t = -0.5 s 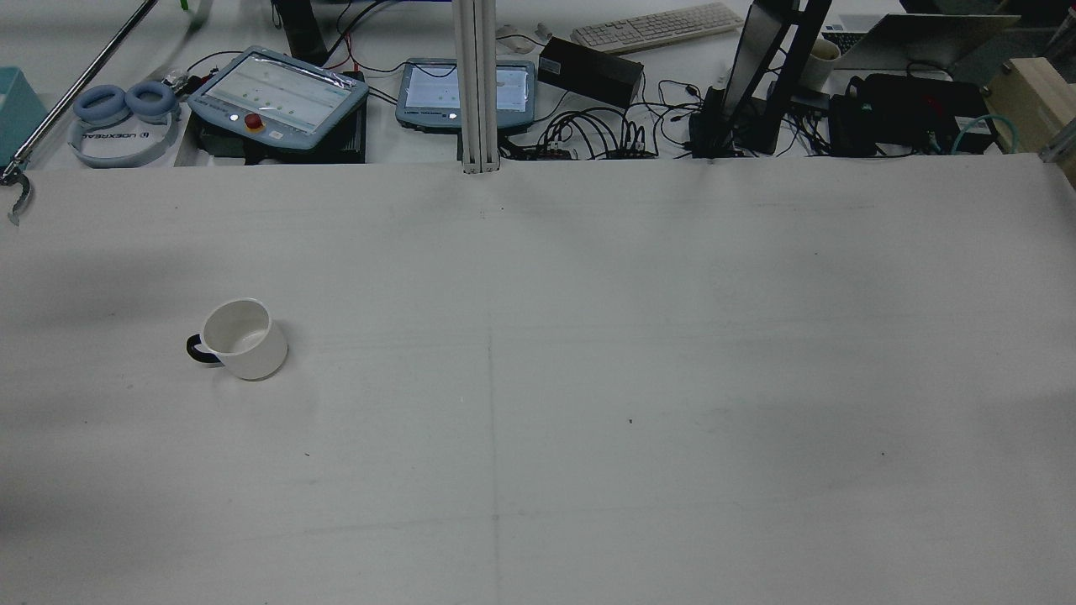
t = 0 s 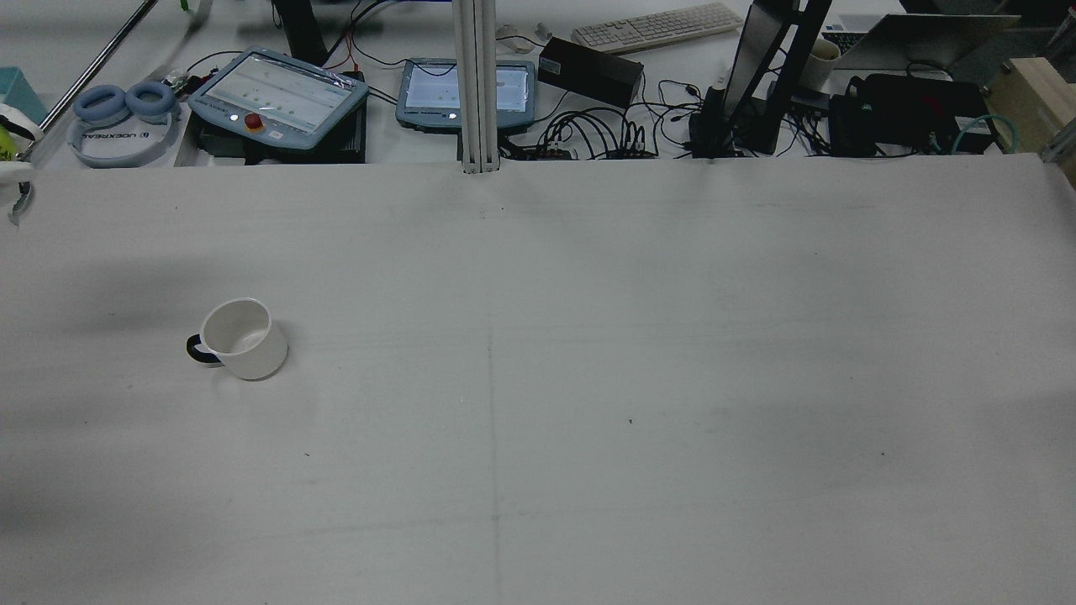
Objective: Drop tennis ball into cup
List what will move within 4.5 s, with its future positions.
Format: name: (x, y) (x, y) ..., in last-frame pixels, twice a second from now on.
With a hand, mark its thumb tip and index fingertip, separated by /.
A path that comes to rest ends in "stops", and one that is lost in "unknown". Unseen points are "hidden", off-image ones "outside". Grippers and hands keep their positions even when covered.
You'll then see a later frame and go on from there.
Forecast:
yellow tennis ball: (0, 146) (31, 163) (62, 180) (104, 206) (139, 229) (161, 251) (216, 312) (241, 336) stops
black and white robot hand: (32, 171)/(39, 140) (72, 194)/(86, 169) (113, 217)/(133, 198) (154, 243)/(174, 224) (186, 264)/(203, 243) (196, 269)/(210, 247) (204, 263)/(208, 229) outside outside outside

